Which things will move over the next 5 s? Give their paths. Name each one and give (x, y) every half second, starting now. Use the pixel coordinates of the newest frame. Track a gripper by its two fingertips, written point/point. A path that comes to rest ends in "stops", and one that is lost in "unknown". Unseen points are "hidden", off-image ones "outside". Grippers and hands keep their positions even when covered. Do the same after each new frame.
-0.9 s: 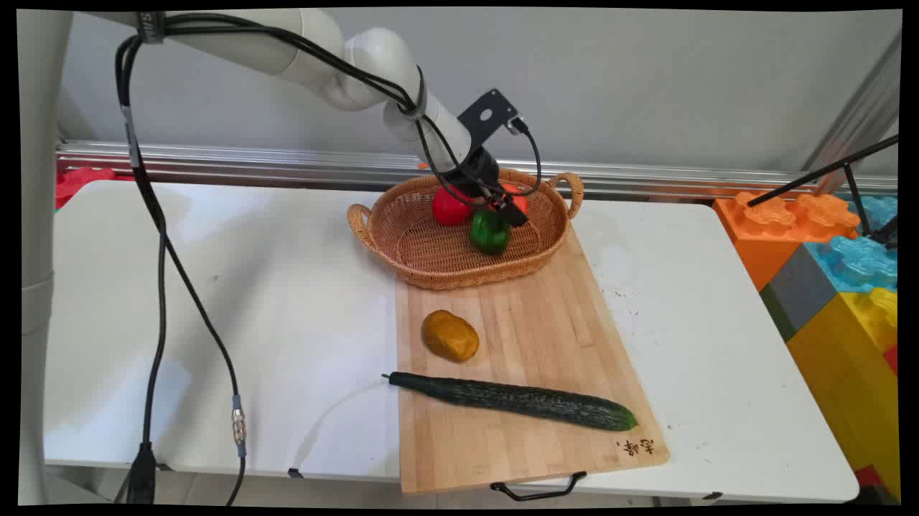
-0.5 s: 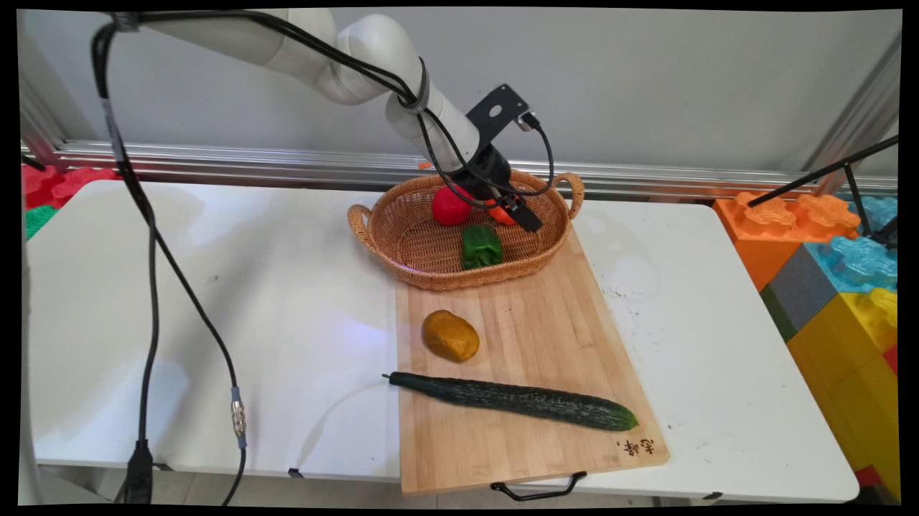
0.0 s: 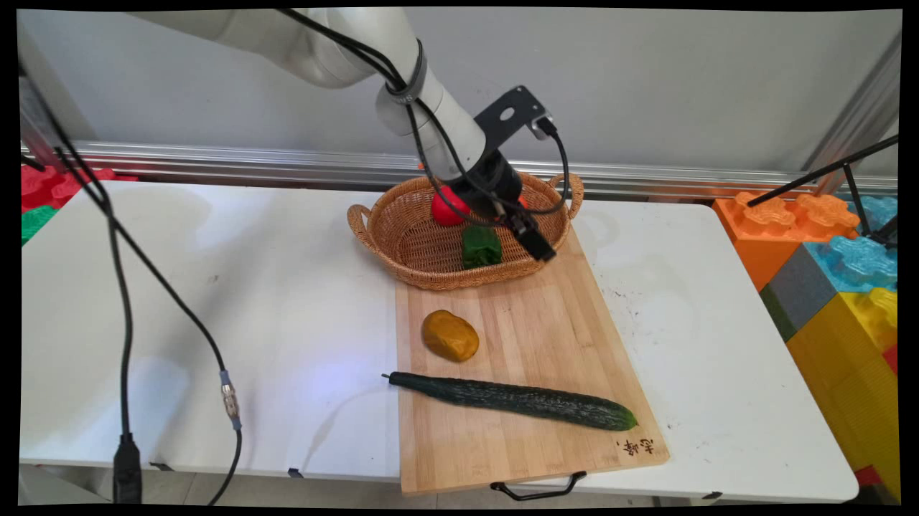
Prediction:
long green cucumber: (517, 400) (517, 400) (517, 400) (517, 400) (517, 398) (516, 392) (528, 365) (529, 283) (522, 219) (511, 213) (503, 208)
robot gripper: (547, 257)/(526, 222) (520, 331)/(507, 284) (512, 364)/(500, 317) (505, 394)/(495, 348) (499, 413)/(491, 373) (496, 402)/(492, 378) (510, 373)/(506, 352) (515, 291)/(510, 271) (511, 227)/(506, 210) (501, 222)/(496, 205) (494, 218)/(488, 201)

